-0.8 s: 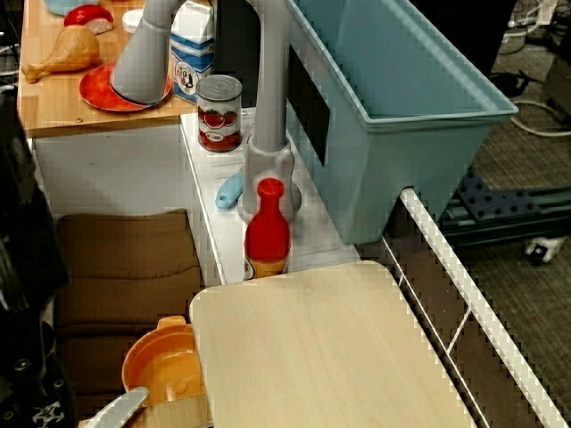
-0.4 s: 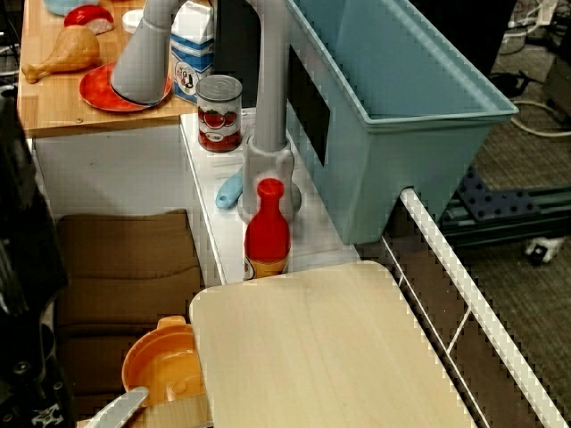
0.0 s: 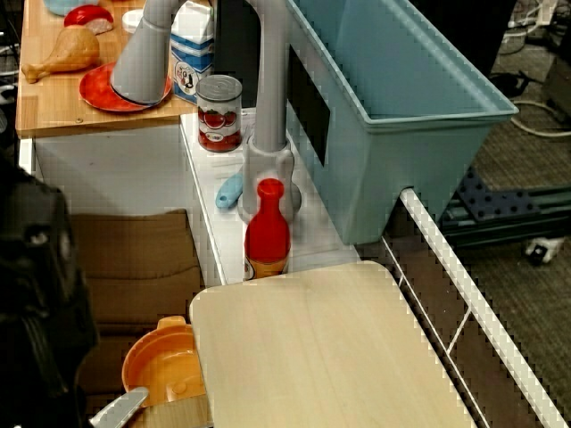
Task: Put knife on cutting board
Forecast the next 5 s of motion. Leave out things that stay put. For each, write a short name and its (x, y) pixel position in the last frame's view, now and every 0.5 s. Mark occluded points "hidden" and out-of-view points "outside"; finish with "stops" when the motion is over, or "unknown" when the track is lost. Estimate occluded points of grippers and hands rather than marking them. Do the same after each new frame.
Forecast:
toy knife with grey blade: (96, 423) (96, 423) (96, 423) (96, 423) (96, 423) (96, 423) (96, 423) (124, 426) (118, 425) (90, 413) (62, 401)

